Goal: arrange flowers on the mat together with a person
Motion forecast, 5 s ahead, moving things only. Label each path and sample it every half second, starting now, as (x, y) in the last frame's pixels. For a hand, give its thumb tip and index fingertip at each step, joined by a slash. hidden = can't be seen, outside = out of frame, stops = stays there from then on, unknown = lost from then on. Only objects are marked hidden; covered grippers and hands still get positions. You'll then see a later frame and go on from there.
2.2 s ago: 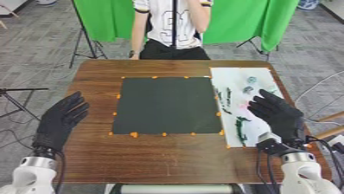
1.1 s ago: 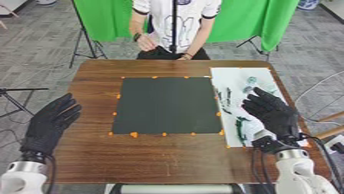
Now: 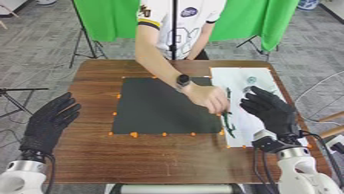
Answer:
bright green leafy sprig: (228, 123) (136, 118) stops
right black-gloved robot hand: (240, 106)/(241, 100) (242, 106)/(243, 100) (244, 104)/(245, 99) (265, 108)/(264, 101) (281, 113)/(292, 108) (284, 119)/(303, 115) (286, 125)/(304, 121) (289, 132)/(304, 126) (288, 138)/(302, 131) (287, 139)/(299, 133) (287, 138)/(295, 133)
human hand with watch on the left: (221, 112)/(227, 112) (137, 105)/(142, 107) (137, 107)/(142, 108) (145, 70)/(146, 74) (143, 54)/(141, 58) (138, 59)/(135, 62) stops

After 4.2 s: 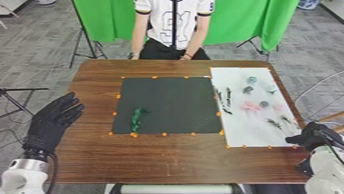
olive branched sprig: (283, 128) (284, 127) (285, 126) (285, 124) (247, 117) (209, 110) (171, 103) (172, 105) (170, 108) (164, 112) (161, 115)
left black-gloved robot hand: (82, 113)/(84, 106) (83, 113)/(84, 106) (83, 113)/(85, 106) (83, 113)/(85, 106) (84, 114)/(86, 107) (85, 115)/(87, 108) (86, 116)/(88, 109) (87, 117)/(89, 110) (89, 117)/(90, 111) (90, 117)/(92, 111) (91, 117)/(93, 110)
right black-gloved robot hand: (286, 140)/(301, 134) (287, 138)/(297, 133) (287, 137)/(294, 133) (287, 135)/(290, 132) (250, 126)/(253, 123) (212, 117)/(215, 113) (175, 108)/(177, 103) (174, 110)/(177, 106) (173, 115)/(174, 110) (169, 123)/(167, 117) (165, 125)/(161, 118)

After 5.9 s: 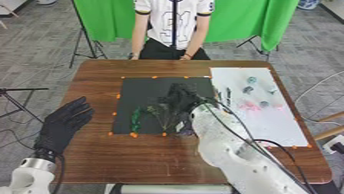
dark green forked sprig: (224, 100) (224, 100) (224, 100) (224, 100) (208, 107) (194, 113) (190, 117) stops
left black-gloved robot hand: (91, 117)/(94, 110) (84, 117)/(85, 109) (83, 116)/(84, 109) (84, 117)/(85, 110) (86, 118)/(88, 111) (88, 119)/(90, 112) stops
right black-gloved robot hand: (166, 112)/(159, 100) (210, 105)/(205, 91) (254, 112)/(257, 101) (259, 113)/(261, 102) (256, 114)/(259, 104) (254, 115)/(256, 105) (251, 116)/(253, 107) (251, 116)/(253, 107) (251, 116)/(253, 107) (259, 111)/(258, 99) (260, 109)/(260, 93)
human hand with watch on the left: (138, 60)/(135, 63) (138, 60)/(135, 63) (138, 58)/(135, 61) (195, 68)/(202, 71) (191, 90)/(196, 94) (188, 109)/(192, 114) (185, 116)/(188, 122) (167, 87)/(168, 93) (149, 59)/(148, 64) (144, 57)/(141, 60) (142, 59)/(139, 62)
human hand with bracelet on the right: (177, 60)/(178, 64) (177, 60)/(178, 64) (176, 60)/(177, 63) outside outside outside outside outside (176, 60)/(177, 64) (172, 54)/(171, 58) (168, 50)/(166, 54)

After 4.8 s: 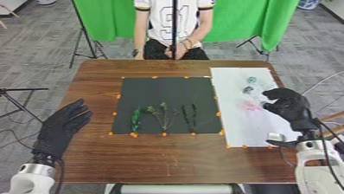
large pink lily: (249, 107) (249, 107) (249, 107) (246, 109) (231, 105) (171, 96) (124, 110) (115, 117) (118, 116) (120, 117) (123, 117)
left black-gloved robot hand: (89, 119)/(91, 113) (90, 120)/(92, 113) (90, 120)/(92, 113) (89, 119)/(91, 112) (84, 116)/(86, 110) (78, 114)/(80, 107) (81, 112)/(83, 106) stops
right black-gloved robot hand: (264, 106)/(263, 93) (254, 113)/(255, 94) (254, 115)/(255, 102) (251, 114)/(251, 106) (239, 109)/(237, 102) (180, 97)/(175, 88) (129, 106)/(121, 99) (118, 112)/(110, 106) (119, 110)/(110, 104) (136, 106)/(128, 98) (167, 102)/(160, 91)
human hand with bracelet on the right: (168, 50)/(166, 54) outside outside outside outside outside (174, 37)/(172, 41) (175, 58)/(176, 62) stops

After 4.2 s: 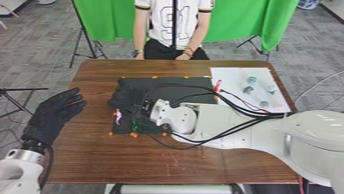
large pink lily: (118, 116) (121, 117) (124, 117) stops
small lavender flower: (264, 104) hidden hidden hidden hidden (264, 104) (251, 101) (220, 95) (188, 88) (157, 93) (138, 101)
left black-gloved robot hand: (83, 108)/(85, 102) (82, 110)/(85, 103) (82, 111)/(84, 104) (82, 112)/(84, 105) (89, 112)/(91, 105) (94, 113)/(95, 106) (95, 113)/(97, 106) (94, 114)/(95, 107) (92, 114)/(94, 107) (90, 114)/(92, 107) (89, 114)/(91, 107)
right black-gloved robot hand: (118, 109)/(109, 103) (149, 104)/(141, 95) (179, 100)/(173, 88) (209, 95)/(205, 80) (257, 109)/(258, 100) (266, 122)/(268, 114) (266, 122)/(268, 114) (262, 122)/(263, 114) (257, 122)/(259, 114) (256, 120)/(257, 112) (255, 118)/(257, 110)
human hand with watch on the left: (143, 59)/(140, 62) (143, 59)/(140, 62) (143, 59)/(140, 62) (143, 59)/(140, 62) (145, 59)/(142, 62) (174, 60)/(175, 62) (207, 67)/(214, 66) (193, 74)/(199, 72) (180, 82)/(185, 79) (155, 93)/(160, 92) (135, 76)/(139, 77)

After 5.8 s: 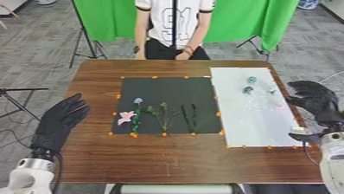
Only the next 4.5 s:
right black-gloved robot hand: (287, 101)/(289, 84) (283, 108)/(286, 92) (279, 116)/(282, 102) (277, 113)/(279, 101) (273, 113)/(273, 105) (252, 108)/(251, 103) (199, 99)/(195, 93) (159, 98)/(153, 91) (149, 104)/(143, 97) (149, 103)/(142, 96)

